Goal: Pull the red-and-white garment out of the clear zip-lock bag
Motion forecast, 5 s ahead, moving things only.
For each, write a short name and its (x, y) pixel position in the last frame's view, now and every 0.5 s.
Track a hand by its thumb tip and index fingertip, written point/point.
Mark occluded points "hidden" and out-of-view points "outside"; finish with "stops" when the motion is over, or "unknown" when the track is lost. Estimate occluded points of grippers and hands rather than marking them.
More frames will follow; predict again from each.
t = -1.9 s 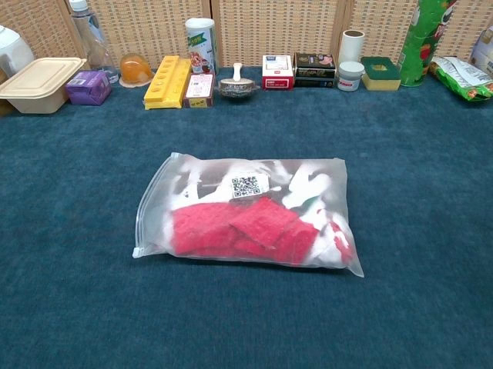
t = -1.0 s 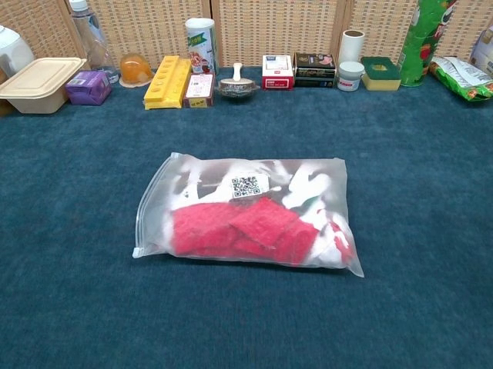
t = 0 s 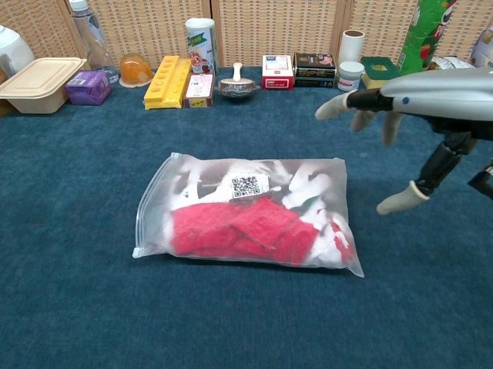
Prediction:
clear zip-lock bag: (246, 212) (246, 212) (251, 209) (253, 206) (255, 207) (257, 208) (270, 201) (273, 186) (246, 165) (235, 169) (229, 163)
red-and-white garment: (256, 214) (256, 214) (260, 210) (262, 206) (262, 205) (263, 207) (274, 203) (278, 188) (254, 166) (243, 170) (235, 163)
left robot hand: outside outside outside outside outside outside outside outside (29, 135)/(46, 101) (85, 144)/(117, 106) (113, 138)/(153, 109)
right robot hand: (379, 210)/(317, 116) (297, 230)/(249, 148) (291, 222)/(249, 143) (297, 214)/(246, 141) (292, 218)/(242, 152) (277, 225)/(242, 167) (279, 216)/(260, 163) (283, 199)/(275, 142) (261, 178)/(260, 117) (251, 183)/(251, 121) (246, 175)/(249, 117)

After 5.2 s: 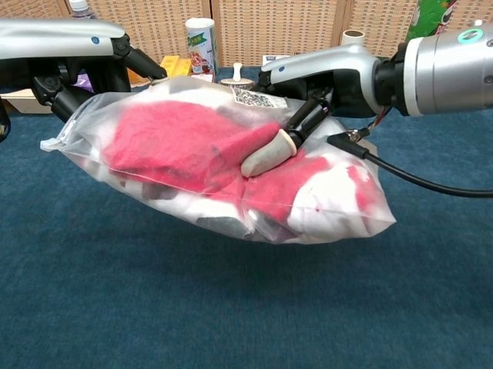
clear zip-lock bag: (226, 160) (236, 157) (231, 173) (249, 188) (266, 198) (291, 180) (308, 177) (287, 211) (283, 214) stops
red-and-white garment: (232, 160) (240, 157) (234, 173) (250, 188) (266, 198) (286, 178) (300, 176) (282, 208) (279, 211) stops
left robot hand: (125, 135)/(168, 110) (139, 125)/(176, 106) (137, 145)/(160, 128) (165, 175)/(175, 153) (186, 191)/(195, 169) (196, 171)/(193, 161) (203, 169)/(196, 161) (201, 178)/(200, 165) (197, 181)/(196, 169) (193, 185)/(193, 173) (194, 188)/(193, 176)
right robot hand: (243, 171)/(248, 115) (250, 169)/(257, 115) (243, 183)/(252, 134) (257, 197)/(266, 152) (276, 208)/(280, 168) (321, 174)/(294, 124) (372, 158)/(341, 106) (411, 170)/(359, 100) (442, 209)/(375, 134) (451, 248)/(374, 180) (434, 278)/(366, 225)

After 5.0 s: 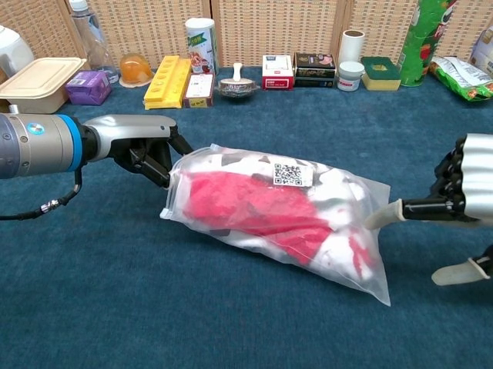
clear zip-lock bag: (282, 216) (281, 217) (282, 217) (283, 217) (284, 216) (283, 214) (283, 204) (306, 187) (339, 177) (361, 175) (370, 163)
red-and-white garment: (277, 214) (277, 215) (277, 216) (279, 215) (281, 215) (280, 214) (272, 201) (255, 178) (217, 155) (178, 140) (180, 147)
left robot hand: (194, 188)/(193, 176) (193, 192)/(192, 180) (194, 192)/(192, 182) (196, 191)/(194, 181) (200, 190)/(196, 181) (200, 189)/(196, 180) (187, 172)/(184, 163) (153, 140)/(146, 131) (107, 105)/(100, 97) (70, 82)/(64, 74) (71, 87)/(72, 61)
right robot hand: (434, 278)/(366, 225) (421, 284)/(362, 246) (405, 282)/(351, 263) (393, 284)/(343, 268) (373, 281)/(352, 274) (368, 278)/(352, 271) (379, 257)/(371, 255) (419, 228)/(413, 227) (463, 200)/(457, 199) (491, 183)/(489, 182) (491, 151)/(486, 137)

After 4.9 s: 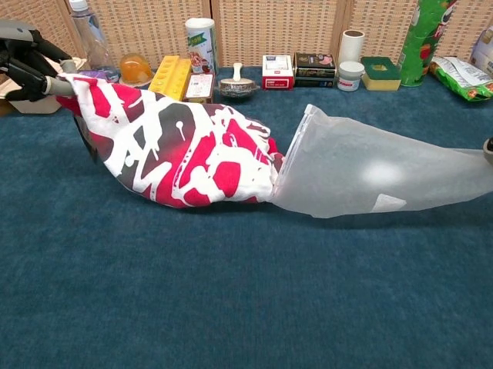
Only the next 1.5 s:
clear zip-lock bag: (370, 167) (370, 152) stops
red-and-white garment: (178, 145) (185, 151) stops
left robot hand: (75, 91)/(72, 79) (58, 78)/(74, 10) outside outside
right robot hand: (491, 165)/(491, 162) (491, 111)/(467, 69) outside outside

